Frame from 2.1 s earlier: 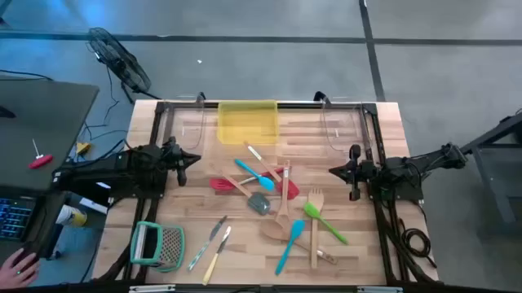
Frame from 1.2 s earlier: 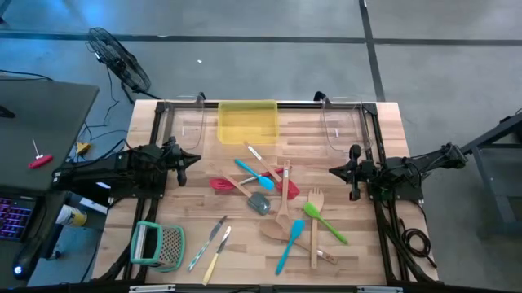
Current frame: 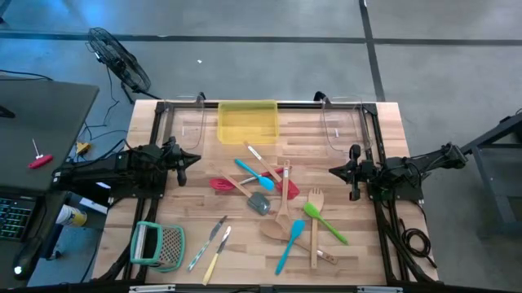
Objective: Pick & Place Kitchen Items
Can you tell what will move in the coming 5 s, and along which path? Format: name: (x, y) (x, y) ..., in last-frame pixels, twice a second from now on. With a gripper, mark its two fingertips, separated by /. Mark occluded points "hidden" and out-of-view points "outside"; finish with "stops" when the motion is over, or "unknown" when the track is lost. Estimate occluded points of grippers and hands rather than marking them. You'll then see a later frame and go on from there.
robot's left gripper: (201, 157)/(201, 157) (201, 157)/(201, 157) (202, 156)/(202, 157) (202, 155)/(202, 155) (203, 155)/(203, 156) (204, 152)/(204, 157) (204, 139)/(205, 149) (204, 140)/(206, 148) (206, 143)/(207, 152) stops
robot's right gripper: (329, 170)/(329, 170) (329, 170)/(329, 170) (329, 173)/(329, 173) (330, 175)/(330, 175) (329, 171)/(329, 164) (329, 172)/(330, 159) (325, 169)/(327, 157) (321, 190)/(321, 178) (322, 210)/(320, 199) (322, 220)/(320, 209) (323, 224)/(323, 213)

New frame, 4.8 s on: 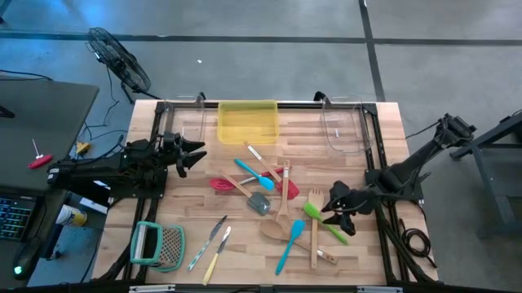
green silicone spatula: (324, 221) (324, 221) (324, 221) (324, 221) (324, 221) (324, 221) (325, 219) (325, 218) (324, 217) (321, 221) (307, 217)
robot's right gripper: (322, 223)/(322, 213) (323, 224)/(324, 214) (325, 228)/(326, 217) (324, 228)/(326, 217) (324, 227)/(326, 216) (324, 226)/(326, 216) (325, 225)/(326, 216) (325, 221)/(326, 218) (323, 222)/(323, 221) (318, 224)/(318, 223) (303, 219)/(302, 218)

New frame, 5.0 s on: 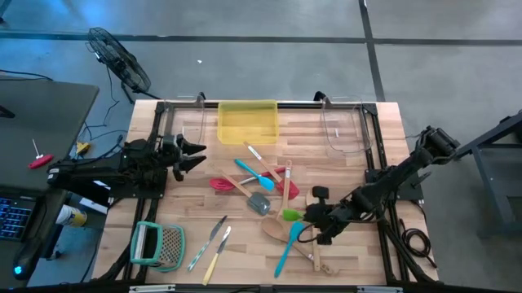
green silicone spatula: (307, 217) (293, 213) (287, 206) (282, 200) (281, 197) (281, 195) (280, 192) (279, 189) (278, 184) (277, 176) (275, 171)
robot's left gripper: (207, 148)/(207, 157) (204, 146)/(202, 158) (210, 147)/(208, 160) (222, 151)/(220, 164) (241, 157)/(238, 171) (255, 165)/(251, 179) (262, 176)/(256, 190) (265, 176)/(260, 190) (266, 177)/(261, 191) (268, 169)/(264, 184) (268, 165)/(266, 180)
robot's right gripper: (303, 219)/(302, 218) (286, 212)/(286, 211) (275, 204)/(275, 202) (270, 200)/(270, 198) (266, 199)/(265, 198) (265, 199)/(265, 198) (264, 195)/(264, 194) (263, 192)/(263, 191) (262, 186)/(262, 184) (260, 178)/(260, 177) (259, 171)/(259, 169)

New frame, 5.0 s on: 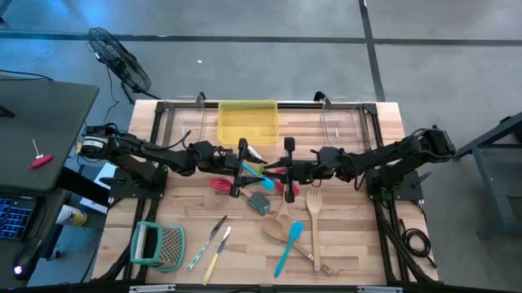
green silicone spatula: (275, 171) (274, 169) (274, 167) (273, 167) (272, 166) (269, 167) (268, 167) (267, 167) (263, 168) stops
robot's left gripper: (268, 165)/(266, 180) (269, 161)/(268, 176) (269, 158)/(268, 172) (269, 162)/(268, 169) (269, 164)/(268, 167) (269, 165)/(269, 165) (269, 164)/(269, 167) (268, 167)/(268, 169) (274, 167)/(274, 170) (276, 169)/(276, 171) (276, 171)/(275, 174)

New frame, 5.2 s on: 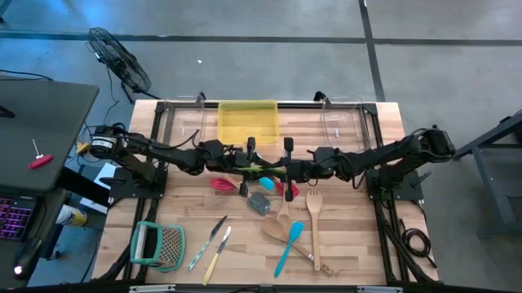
green silicone spatula: (260, 170) (260, 170) (260, 169) (261, 167) (263, 167) (260, 162) (255, 153) (246, 119) (245, 107) (252, 111) (249, 116)
robot's left gripper: (276, 169)/(275, 176) (276, 166)/(275, 175) (276, 165)/(276, 171) (276, 168)/(276, 169) (276, 168)/(276, 170) (273, 168)/(273, 170) (263, 155)/(264, 156) (246, 113)/(246, 115) (250, 108)/(250, 109) (247, 119)/(247, 120) (243, 122)/(243, 123)
robot's right gripper: (258, 168)/(258, 167) (258, 169)/(258, 169) (258, 169)/(258, 169) (259, 170)/(259, 169) (259, 173)/(260, 165) (267, 175)/(271, 161) (271, 184)/(274, 170) (275, 190)/(278, 177) stops

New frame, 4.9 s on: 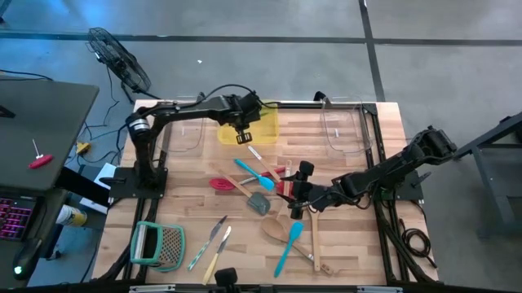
green silicone spatula: (250, 115) (249, 120) (249, 125) (249, 130) stops
robot's left gripper: (245, 122)/(245, 122) (241, 121)/(241, 122) (239, 123)/(240, 124) (240, 121)/(241, 124) (240, 119)/(241, 123) (233, 139)/(233, 144) (230, 158)/(229, 163) (230, 162)/(229, 167) (229, 165)/(229, 170) (228, 163)/(228, 168) (225, 160)/(225, 164)
robot's right gripper: (277, 193)/(280, 180) (277, 193)/(280, 180) (277, 194)/(279, 181) (277, 194)/(280, 181) (277, 194)/(280, 181) (279, 194)/(281, 181) (289, 198)/(292, 186) (310, 231)/(313, 223) (319, 245)/(323, 240) (310, 231)/(319, 227) (313, 236)/(323, 236)

